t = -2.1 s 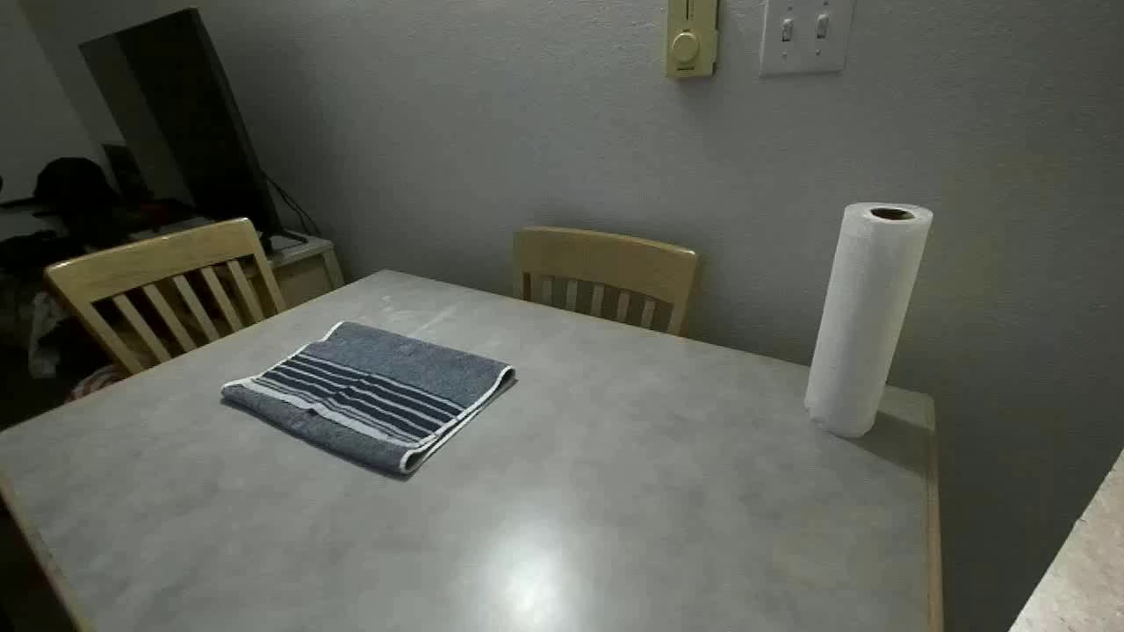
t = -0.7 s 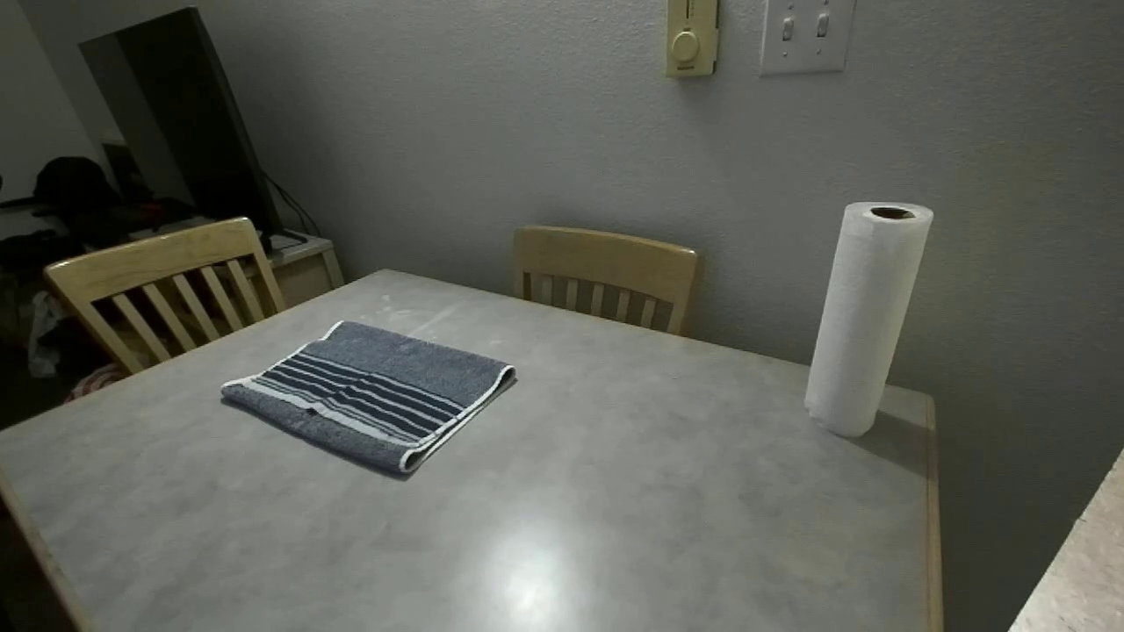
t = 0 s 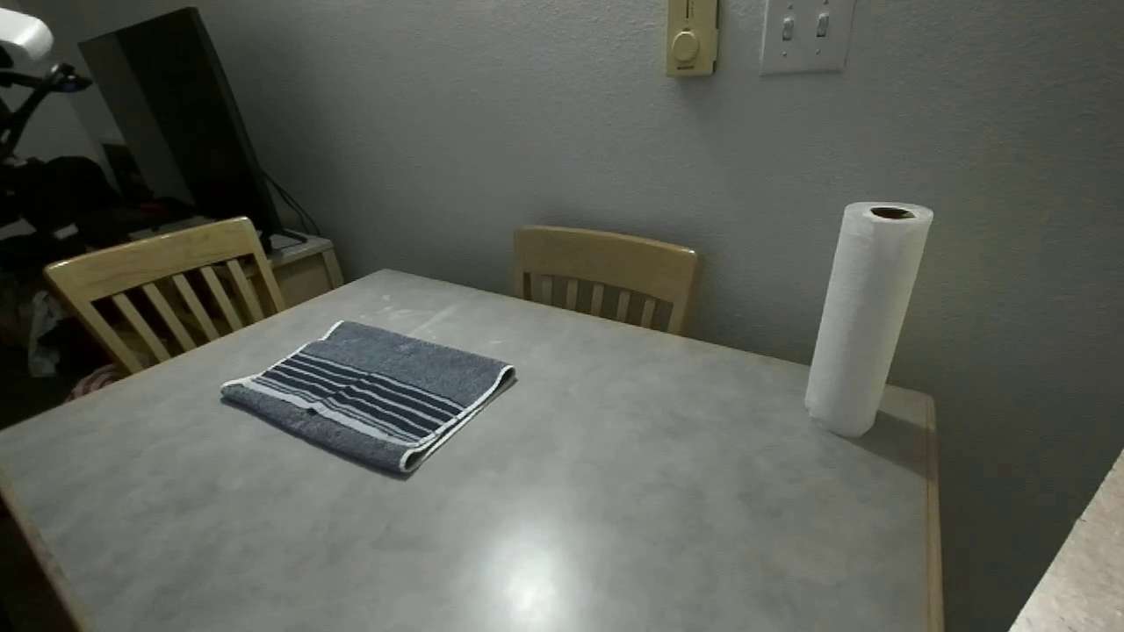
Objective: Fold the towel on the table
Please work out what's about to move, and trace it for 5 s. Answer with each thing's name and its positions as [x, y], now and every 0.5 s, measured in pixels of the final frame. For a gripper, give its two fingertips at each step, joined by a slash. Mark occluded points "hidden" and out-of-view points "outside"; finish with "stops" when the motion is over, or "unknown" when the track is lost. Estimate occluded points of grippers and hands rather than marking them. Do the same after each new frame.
gripper: [76, 246]/[11, 220] [99, 258]/[33, 231] [107, 267]/[45, 239] [157, 281]/[108, 252] [197, 290]/[154, 259] [195, 293]/[154, 262] [219, 297]/[180, 270] [245, 304]/[206, 280] [244, 302]/[205, 278] [248, 308]/[209, 285] [258, 327]/[219, 305]

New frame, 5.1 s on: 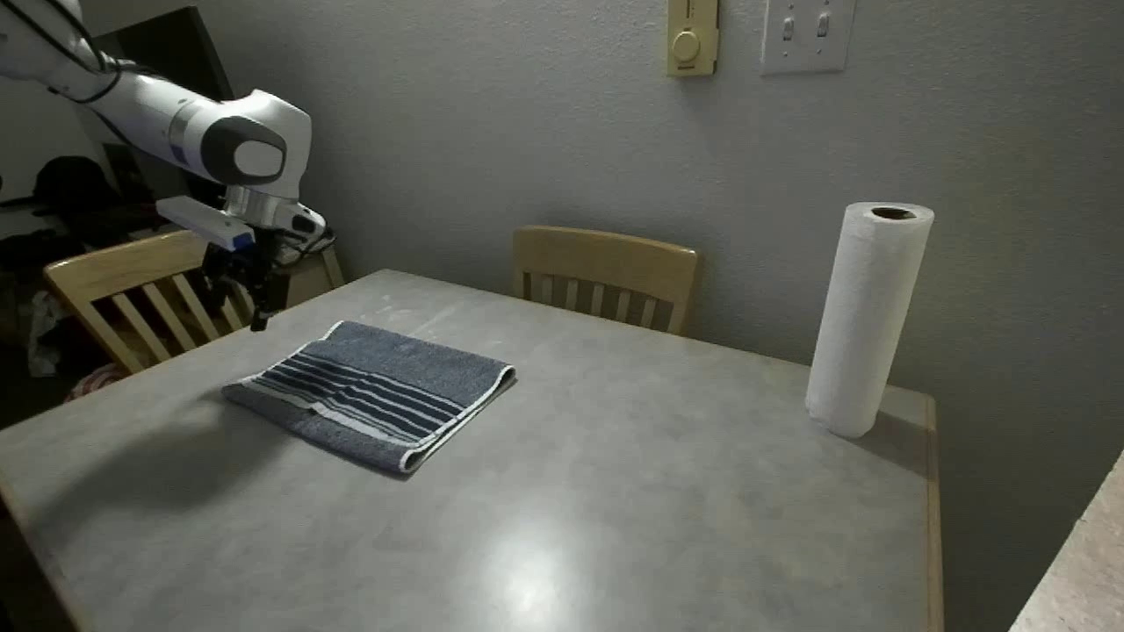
gripper: [258, 328]/[219, 307] [261, 338]/[221, 316] [262, 337]/[223, 316] [259, 350]/[221, 329] [254, 362]/[220, 344] [269, 359]/[234, 347] [292, 354]/[256, 349] [293, 354]/[257, 349] [307, 357]/[279, 355] [329, 352]/[309, 343] [332, 351]/[315, 342]

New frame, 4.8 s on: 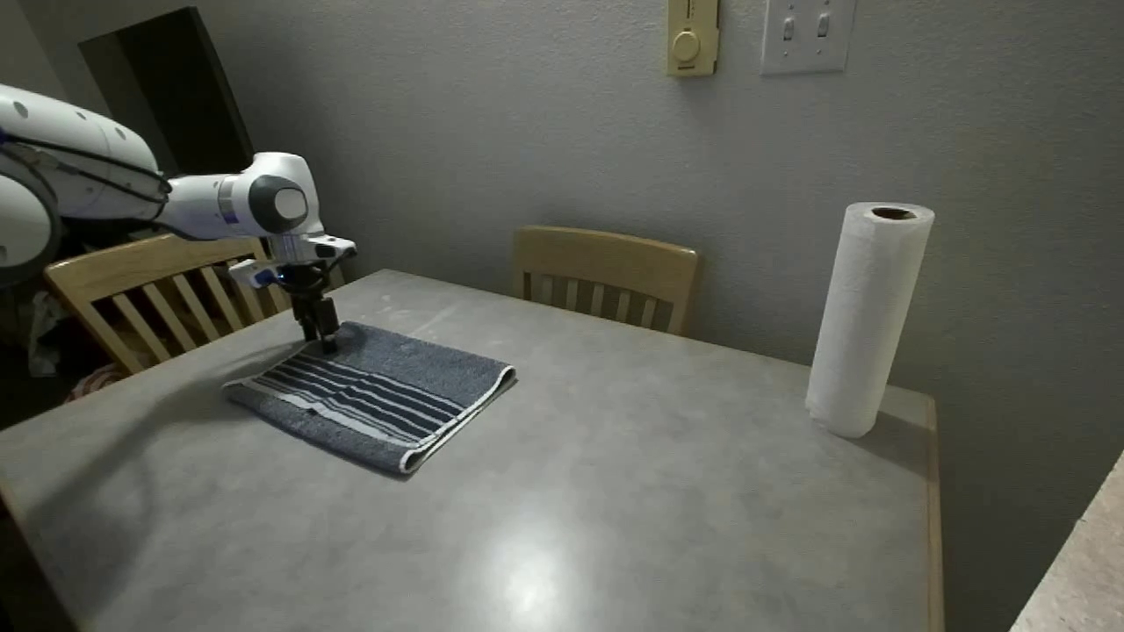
gripper: [331, 351]/[313, 342] [332, 352]/[315, 343] [326, 354]/[314, 348] [320, 356]/[317, 355] [320, 352]/[318, 351] [326, 335]/[324, 335] [336, 325]/[333, 325] [341, 320]/[338, 321] [363, 318]/[360, 319] [370, 330]/[367, 332] [366, 345]/[363, 346]

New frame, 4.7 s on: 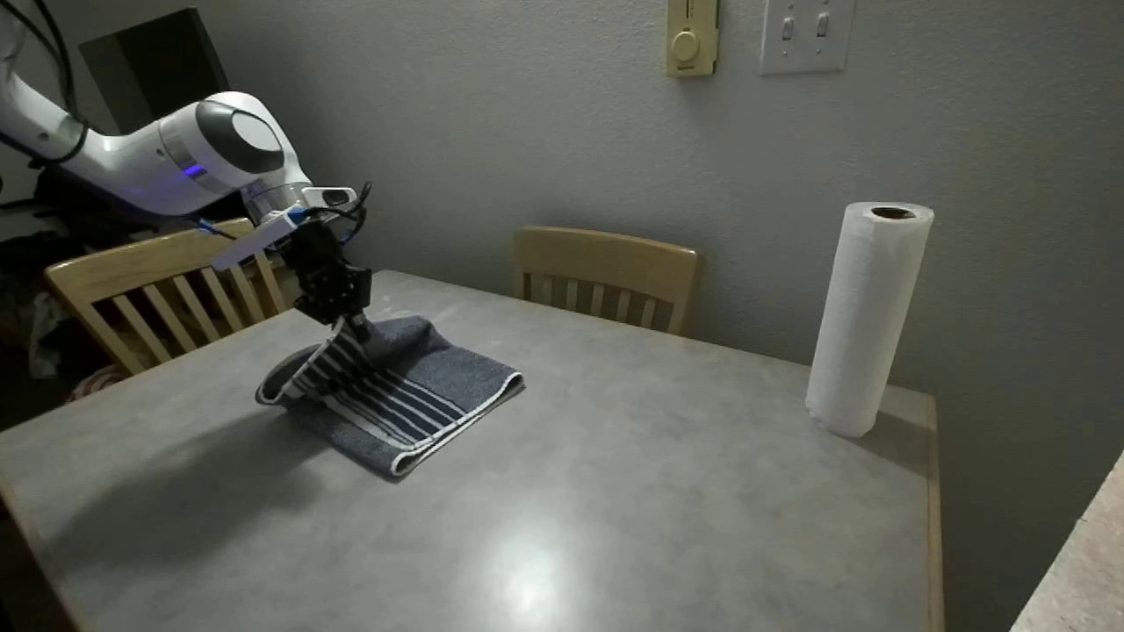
blue striped towel: [388, 390] [393, 393] [395, 393] [396, 392] [400, 396] [407, 403] stops
gripper: [364, 338]/[360, 340] [376, 349]/[372, 351] [383, 337]/[379, 339] [383, 331]/[380, 334] [390, 356]/[387, 359] [420, 364]/[416, 367] [431, 372]/[423, 378] [427, 381]/[399, 401] [409, 346]/[376, 373] [367, 363]/[359, 367] [340, 378]/[340, 378]

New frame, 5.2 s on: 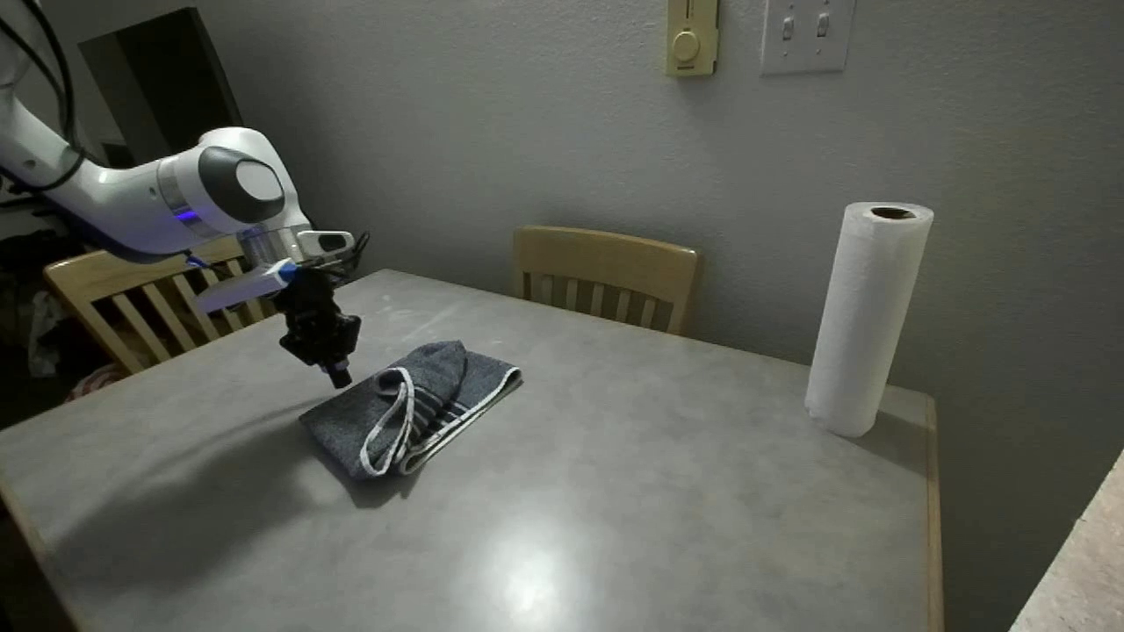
gripper: [344, 383]/[343, 383] [365, 389]/[364, 389] [370, 395]/[370, 395] [365, 402]/[364, 402] [370, 394]/[369, 394] [369, 396]/[369, 396] [371, 407]/[370, 408] [383, 416]/[383, 416] [408, 404]/[408, 405] stops

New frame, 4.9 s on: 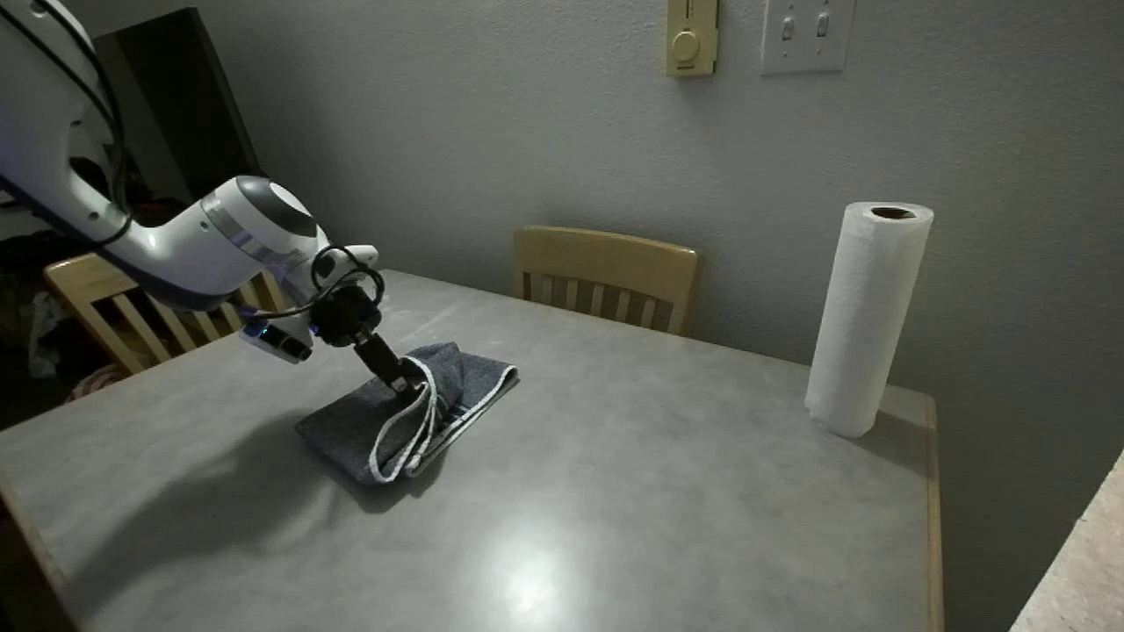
gripper: [414, 402]/[414, 402] [406, 413]/[406, 413] [389, 420]/[389, 421] [375, 396]/[377, 397] [361, 378]/[363, 378] [346, 380]/[374, 380] [371, 395]/[397, 397] [388, 390]/[408, 398] [394, 376]/[412, 392] [387, 386]/[398, 391] [395, 400]/[395, 400]

